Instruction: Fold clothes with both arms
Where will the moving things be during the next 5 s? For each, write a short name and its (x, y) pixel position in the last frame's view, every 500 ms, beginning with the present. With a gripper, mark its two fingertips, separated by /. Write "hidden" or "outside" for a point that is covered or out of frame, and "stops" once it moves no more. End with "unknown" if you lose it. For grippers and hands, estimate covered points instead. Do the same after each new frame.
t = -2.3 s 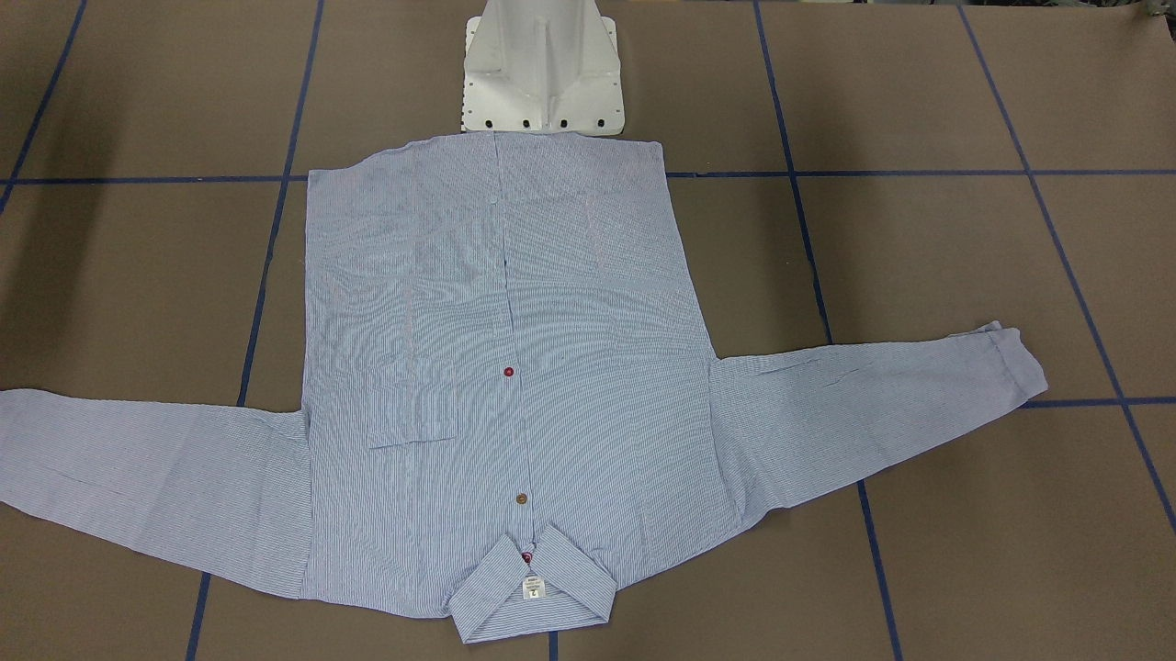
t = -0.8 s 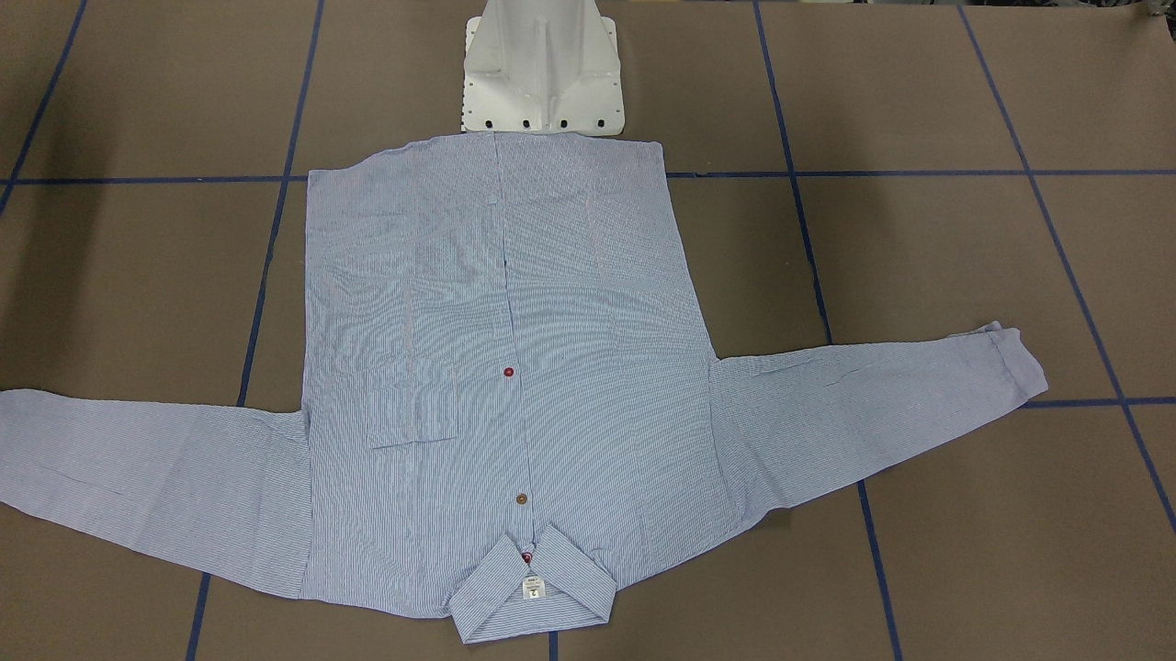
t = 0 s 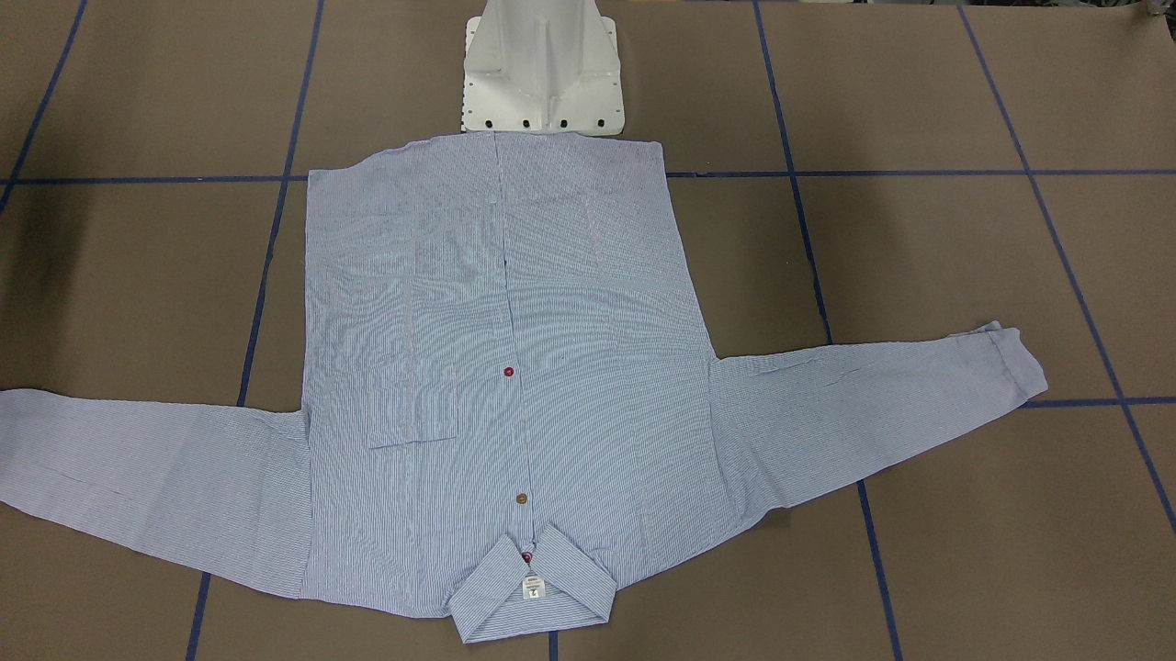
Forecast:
robot's right gripper: outside outside (10, 380)/outside (12, 386)/outside (7, 388)/outside (5, 390)/outside (10, 391)/outside (3, 397)/outside outside (1, 400)/outside (42, 383)/(39, 384)

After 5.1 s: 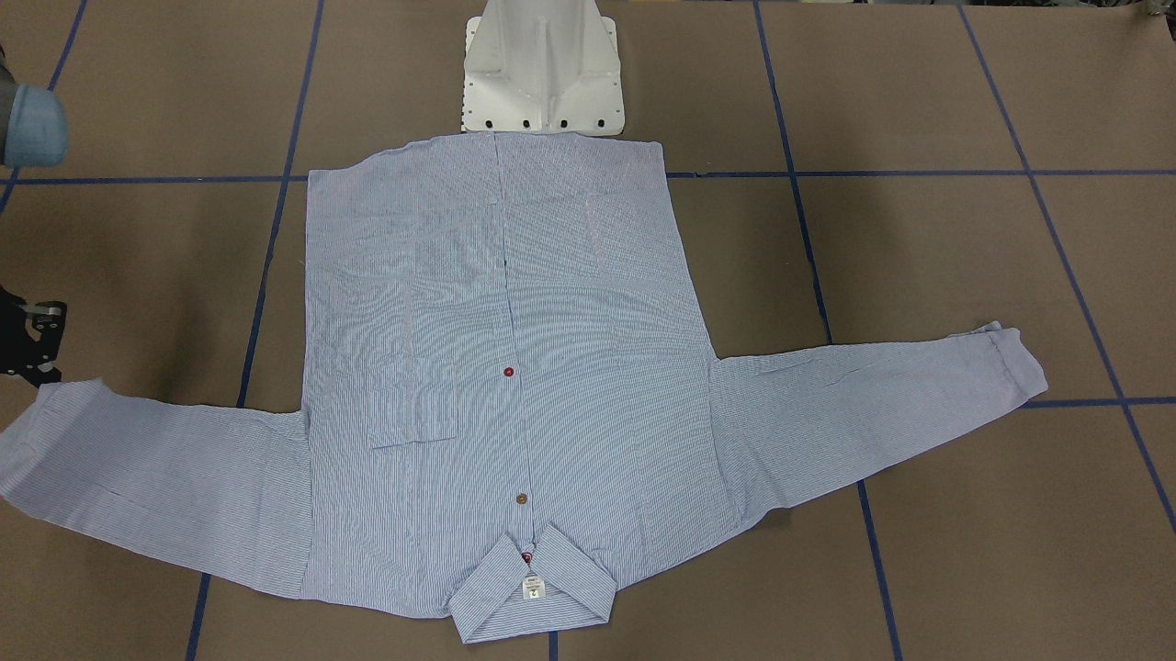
light blue striped shirt: (505, 397) (546, 387) (555, 384) stops
robot's right gripper: (54, 383)/(52, 384) (272, 377)/(269, 378) (435, 376)/(433, 376) (539, 378)/(537, 378) (617, 379)/(604, 380) (661, 374)/(604, 378) (623, 404)/(549, 415) (597, 420)/(530, 427) (597, 424)/(537, 425) (596, 429)/(558, 429) (597, 428)/(594, 428)

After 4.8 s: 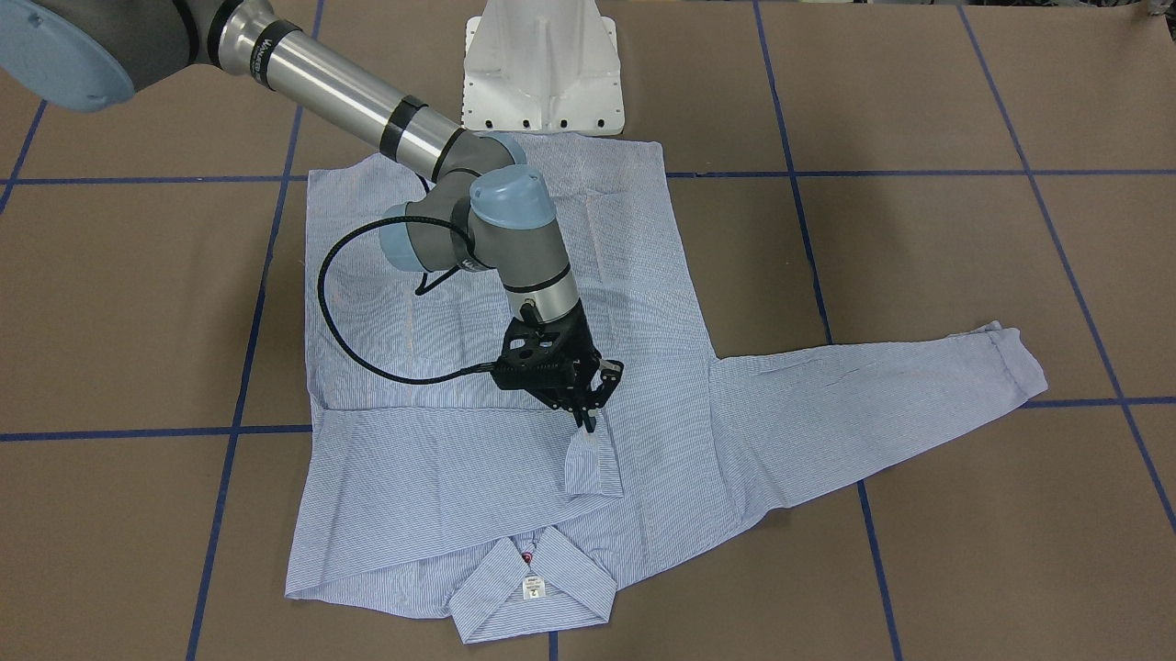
robot's left gripper: outside outside outside outside outside outside/(1149, 281) (1174, 333)/(1103, 316) (1089, 329)/(1031, 321) (1051, 332)/(1001, 328) (1036, 339)/(994, 337) (1032, 343)/(995, 342)
robot's right gripper: (590, 430)/(583, 430) (610, 423)/(606, 423) (669, 405)/(626, 411) (693, 394)/(626, 403) (636, 374)/(561, 378) (406, 337)/(323, 353) (126, 284)/(30, 312) outside stops

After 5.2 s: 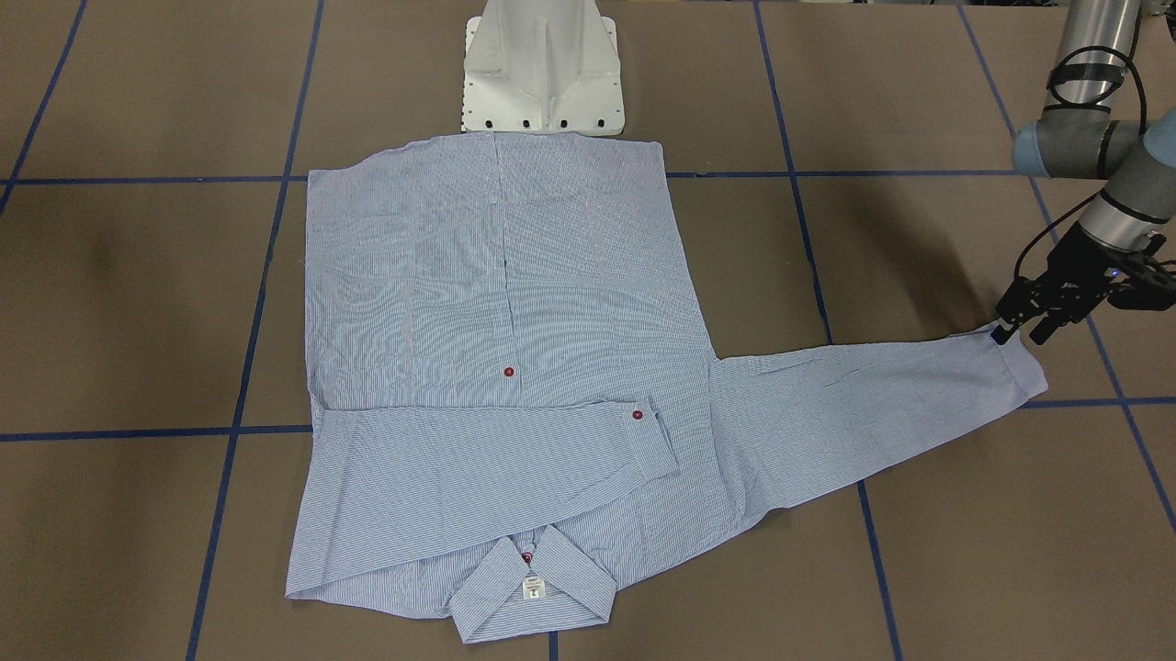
light blue striped shirt: (562, 382) (562, 382) (561, 382) (560, 382) (557, 382) (548, 382) (526, 379) (514, 378) stops
robot's left gripper: (1032, 343)/(995, 342) (1023, 343)/(989, 341) (1010, 343)/(991, 343) (988, 339)/(987, 339) (947, 326)/(947, 326) (836, 302)/(835, 302) (653, 286)/(651, 286) (562, 321)/(560, 321) (578, 337)/(576, 337) (596, 343)/(594, 343) (556, 343)/(555, 343)

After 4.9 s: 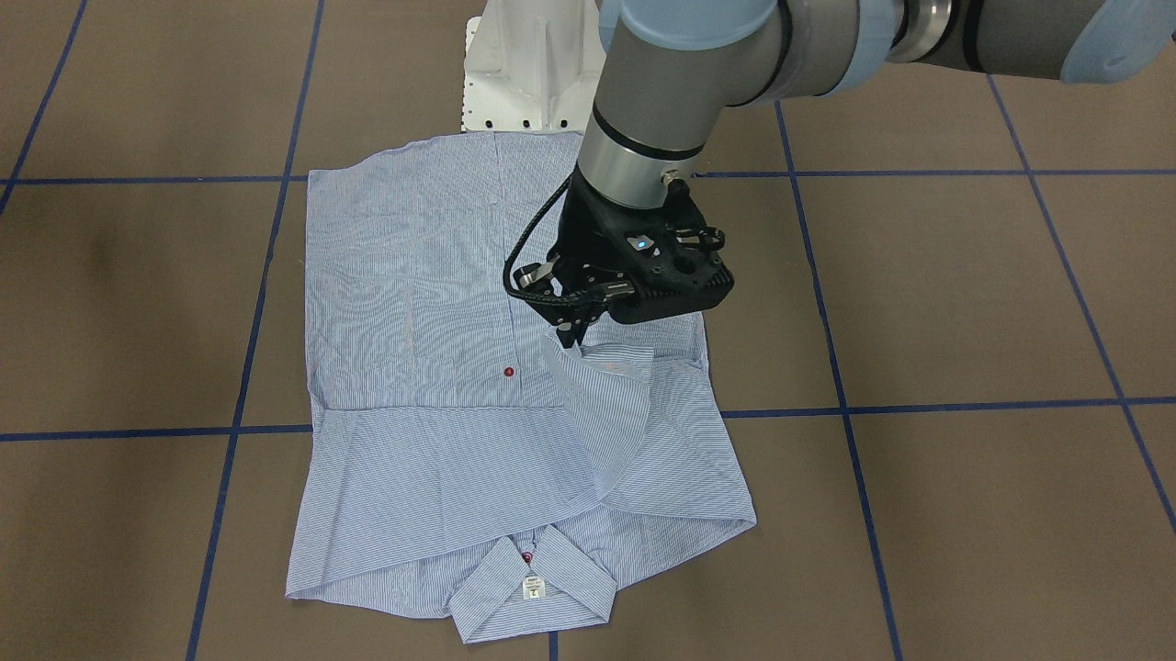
robot's left gripper: (568, 342)/(566, 342) (462, 364)/(459, 365) (423, 374)/(365, 389) (447, 364)/(369, 378) (561, 302)/(489, 302) (670, 229)/(604, 219) (713, 187)/(653, 176) (713, 169)/(660, 164) (692, 157)/(646, 160) (676, 156)/(640, 159) (667, 152)/(637, 154)
robot's right gripper: outside outside outside outside (43, 263)/outside (206, 230)/(134, 246) (304, 188)/(239, 194) (342, 177)/(280, 180) stops

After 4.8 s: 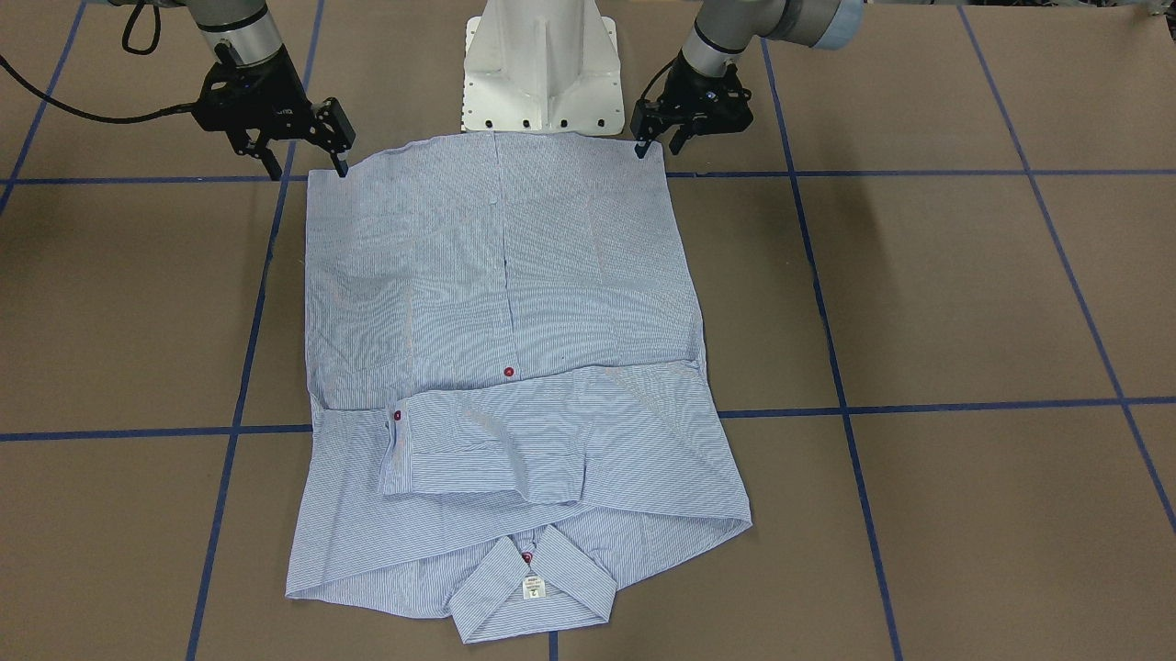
robot's left gripper: (670, 154)/(638, 156) (664, 150)/(635, 152) (662, 149)/(633, 151) (656, 149)/(631, 150) (641, 149)/(640, 149) (639, 147)/(638, 147) (634, 139)/(633, 139) stops
robot's right gripper: (343, 177)/(282, 180) (343, 177)/(282, 180) (343, 177)/(282, 180) (343, 177)/(282, 180) (342, 177)/(281, 180) (325, 173)/(266, 178) (317, 173)/(266, 175) (328, 174)/(287, 174) (326, 177)/(297, 177) (326, 177)/(306, 177) (327, 177)/(311, 177)

